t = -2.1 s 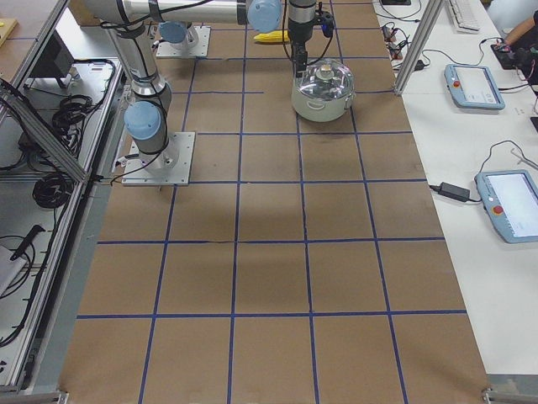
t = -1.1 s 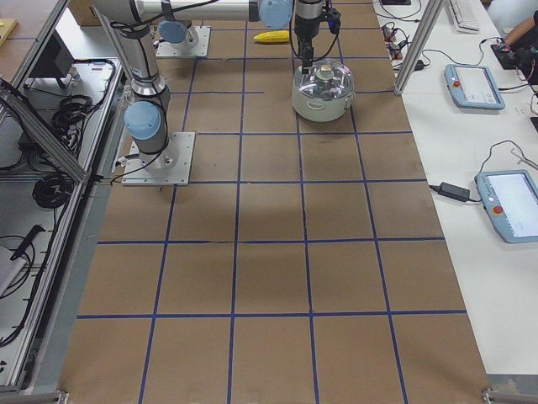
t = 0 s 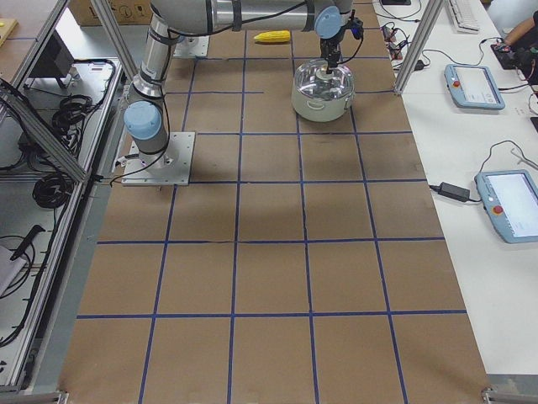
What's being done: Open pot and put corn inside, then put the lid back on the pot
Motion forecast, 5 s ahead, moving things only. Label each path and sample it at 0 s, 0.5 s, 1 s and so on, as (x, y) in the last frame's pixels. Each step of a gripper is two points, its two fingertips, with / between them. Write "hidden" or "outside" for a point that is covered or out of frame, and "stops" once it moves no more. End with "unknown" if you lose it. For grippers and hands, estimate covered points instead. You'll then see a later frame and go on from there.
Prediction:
glass pot lid: (324, 78) (324, 78) (324, 78) (324, 78) (324, 77) (324, 67) (319, 66) (308, 77) (297, 87) (291, 94) (293, 95)
robot's left gripper: outside outside outside outside outside outside outside outside/(287, 7) (281, 19)/(281, 29) (278, 30)/(279, 40) (276, 36)/(277, 40)
robot's right gripper: (323, 58)/(328, 73) (326, 63)/(331, 77) (324, 63)/(330, 77) (322, 63)/(328, 77) (323, 67)/(327, 75) (327, 59)/(330, 67) (315, 45)/(319, 53) (293, 65)/(295, 74) (291, 79)/(293, 89) (293, 81)/(295, 91) (294, 83)/(296, 93)

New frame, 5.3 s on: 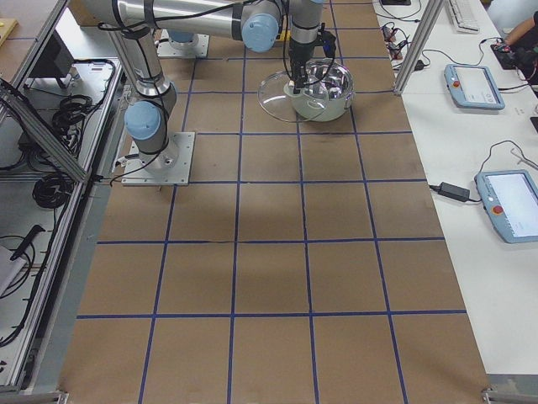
glass pot lid: (293, 96) (294, 97) (294, 98) (295, 99) (295, 100) (295, 100) (296, 97) (299, 91) (303, 85) (312, 77) (322, 72)
yellow corn cob: (272, 37) (289, 40) (305, 43) (322, 45) (323, 57) (324, 69) (324, 78) (324, 82) (323, 86) stops
robot's left gripper: (278, 34)/(278, 38) (290, 25)/(290, 28) (308, 29)/(309, 32) (324, 47)/(325, 50) (327, 62)/(328, 65) (327, 73)/(328, 76) (327, 68)/(328, 78) (326, 51)/(328, 64) (320, 8)/(321, 20) outside outside
robot's right gripper: (294, 83)/(297, 93) (295, 83)/(298, 93) (295, 84)/(298, 94) (296, 86)/(299, 96) (296, 87)/(299, 96) (296, 87)/(299, 97) (296, 87)/(299, 97) (297, 85)/(299, 94) (300, 75)/(302, 84) (315, 65)/(318, 72) (322, 59)/(326, 66)

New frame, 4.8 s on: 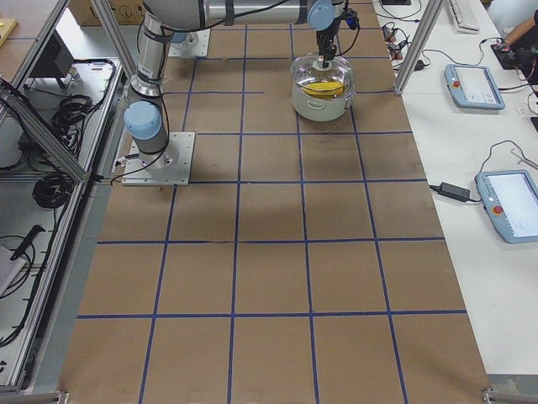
robot's right gripper: (321, 60)/(325, 67) (323, 61)/(327, 68) (322, 64)/(327, 71) (322, 66)/(327, 73) (322, 67)/(327, 74) (324, 69)/(329, 76) (324, 69)/(329, 76) (326, 59)/(333, 72) (318, 55)/(324, 69) (305, 53)/(310, 70) (300, 52)/(304, 70)

